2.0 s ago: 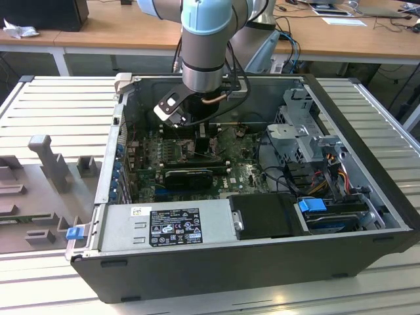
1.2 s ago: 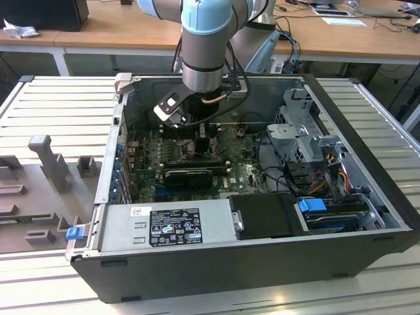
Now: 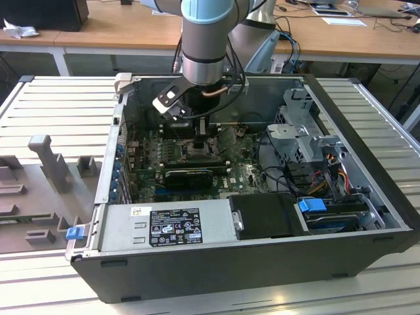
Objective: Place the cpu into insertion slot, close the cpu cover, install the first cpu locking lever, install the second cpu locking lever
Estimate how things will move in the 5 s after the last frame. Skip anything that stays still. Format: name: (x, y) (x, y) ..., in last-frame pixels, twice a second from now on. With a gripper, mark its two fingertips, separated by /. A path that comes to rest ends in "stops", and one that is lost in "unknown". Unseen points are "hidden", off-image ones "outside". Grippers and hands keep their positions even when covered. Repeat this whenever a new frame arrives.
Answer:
gripper: (199, 149)/(198, 145) (199, 147)/(199, 147) (199, 146)/(199, 146) (199, 144)/(199, 144) (199, 142)/(199, 142) (200, 139)/(200, 138) (201, 136)/(201, 136) (206, 136)/(206, 136) (209, 135)/(209, 135) (211, 134)/(211, 134) (216, 134)/(216, 134)

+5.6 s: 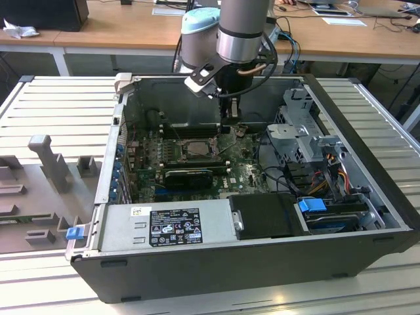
gripper: (226, 133)/(226, 133) (232, 132)/(232, 132) (242, 131)/(242, 131) (243, 135)/(242, 135) (241, 135)/(241, 135) (240, 135)/(240, 135) stops

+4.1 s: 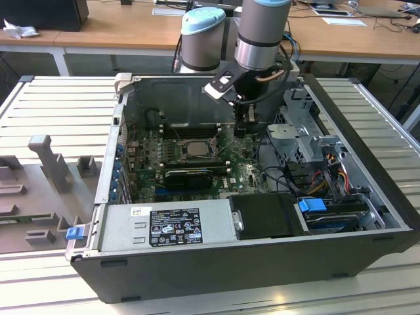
metal CPU cover frame: (224, 138) (223, 138) (223, 138) (223, 138) (223, 138) (222, 137) (221, 137) (217, 136) (201, 141) (198, 146) (198, 148)
gripper: (238, 135)/(238, 135) (237, 135)/(237, 135) (237, 135)/(237, 135) (237, 135)/(237, 135) (236, 135)/(236, 135) (235, 136)/(234, 135) (233, 136)/(233, 135) (223, 136)/(223, 136) (215, 137)/(215, 137) (209, 140)/(209, 140) (201, 142)/(201, 142)

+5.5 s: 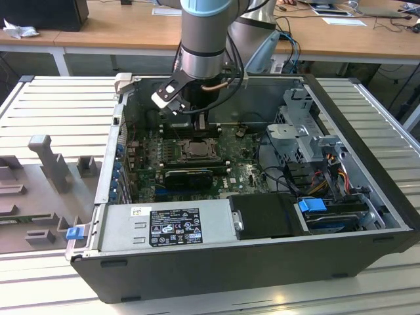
gripper: (197, 142)/(197, 142) (195, 142)/(195, 142) (196, 139)/(196, 139) (196, 135)/(196, 135) (196, 127)/(196, 127) stops

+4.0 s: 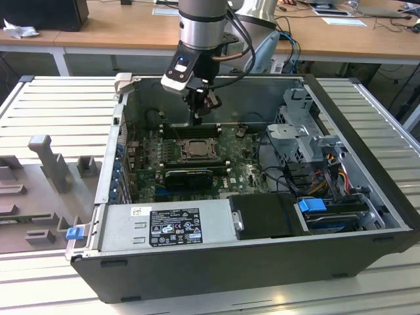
gripper: (196, 125)/(196, 125) (196, 125)/(196, 125) (196, 125)/(196, 125) (196, 125)/(196, 125) (194, 126)/(194, 126) (190, 126)/(190, 126) (190, 126)/(190, 126) (190, 126)/(190, 126) (190, 126)/(190, 126) (184, 127)/(184, 127) (175, 128)/(175, 128)

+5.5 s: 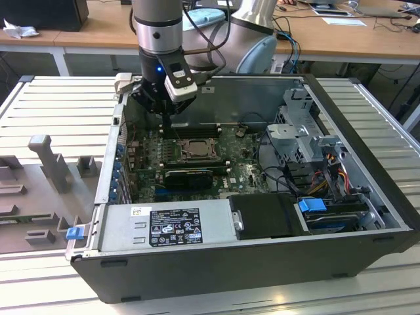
thin metal CPU locking lever: (175, 132) (175, 132) (175, 132) (183, 133) (194, 134) (194, 134) (194, 134) (195, 134) (195, 136) stops
gripper: (166, 128)/(166, 128) (164, 127)/(164, 127) (164, 125)/(163, 125) (167, 123)/(167, 123) (191, 123)/(190, 123) (192, 127)/(191, 127) (196, 129)/(196, 129) (199, 130)/(198, 130) (201, 132)/(201, 132) stops

